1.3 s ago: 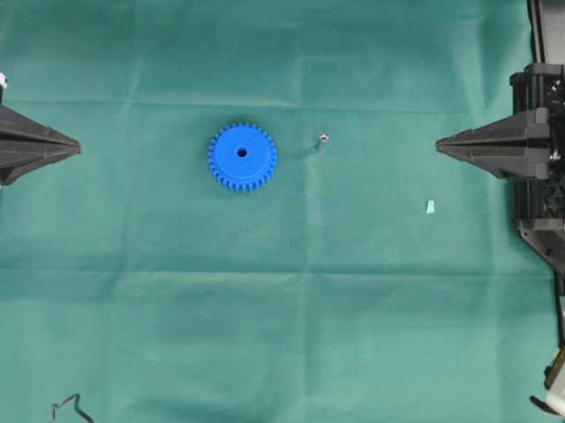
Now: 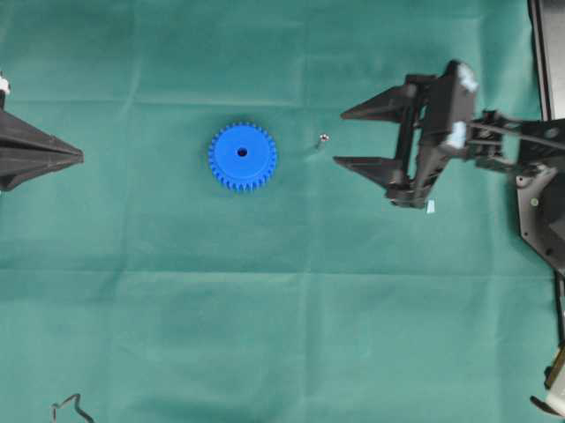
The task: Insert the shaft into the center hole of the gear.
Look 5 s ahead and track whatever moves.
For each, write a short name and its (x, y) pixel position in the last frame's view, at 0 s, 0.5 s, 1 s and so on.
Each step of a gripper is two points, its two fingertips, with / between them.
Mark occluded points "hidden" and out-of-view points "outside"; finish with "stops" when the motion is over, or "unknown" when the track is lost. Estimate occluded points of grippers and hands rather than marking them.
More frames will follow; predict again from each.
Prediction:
small metal shaft: (322, 142) (322, 141) (321, 141) (321, 139) (321, 135) (289, 135) (246, 138) (240, 143) stops
robot's right gripper: (334, 160)/(344, 114) (315, 159)/(331, 121) (319, 143)/(322, 135) (318, 143)/(322, 135) (322, 136)/(326, 128) (292, 136)/(295, 127) (240, 141)/(243, 132) (239, 148)/(242, 139) (238, 149)/(240, 140) (243, 145)/(246, 136) (240, 144)/(243, 135)

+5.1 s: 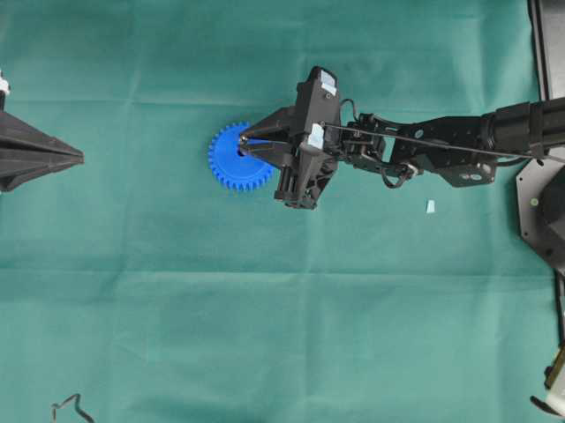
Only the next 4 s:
robot's right gripper: (240, 144)/(243, 135) (236, 137)/(239, 128) (235, 142)/(238, 133) (235, 142)/(239, 133) (235, 145)/(238, 136) (238, 146)/(241, 137) (234, 153)/(237, 144) (235, 155)/(239, 146) unknown

